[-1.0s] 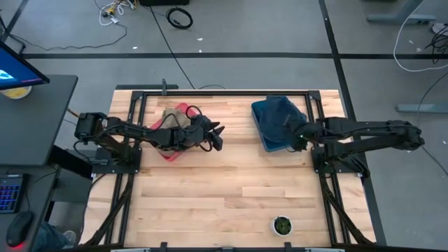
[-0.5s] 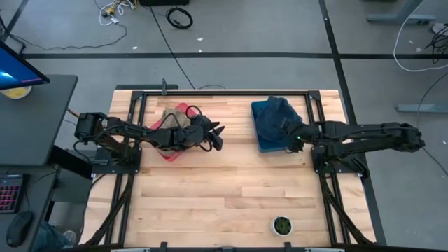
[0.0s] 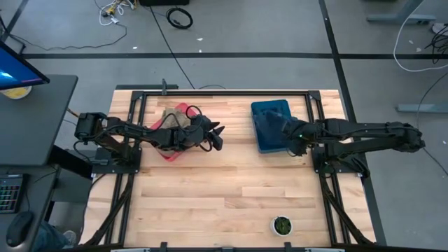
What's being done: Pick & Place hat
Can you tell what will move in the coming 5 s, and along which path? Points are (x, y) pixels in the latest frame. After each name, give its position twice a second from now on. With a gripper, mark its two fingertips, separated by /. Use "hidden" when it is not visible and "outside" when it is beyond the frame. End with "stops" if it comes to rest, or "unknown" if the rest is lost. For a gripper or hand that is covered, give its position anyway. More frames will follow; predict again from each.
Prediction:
robot's left gripper: (220, 123)/(224, 127) (220, 123)/(224, 127) (220, 123)/(224, 127) (220, 123)/(224, 127) (220, 123)/(224, 127) (220, 122)/(224, 127) (207, 119)/(211, 125) (185, 123)/(188, 130) (166, 118)/(169, 124) (167, 132)/(168, 139) (170, 146)/(169, 153)
robot's right gripper: (285, 134)/(285, 134) (282, 132)/(281, 130) (273, 122)/(274, 116) (280, 118)/(281, 118) (275, 122)/(275, 122) (276, 124)/(276, 123) (271, 119)/(273, 116) (274, 138)/(274, 134) (290, 140)/(289, 136) (289, 143)/(288, 139) (283, 147)/(282, 143)

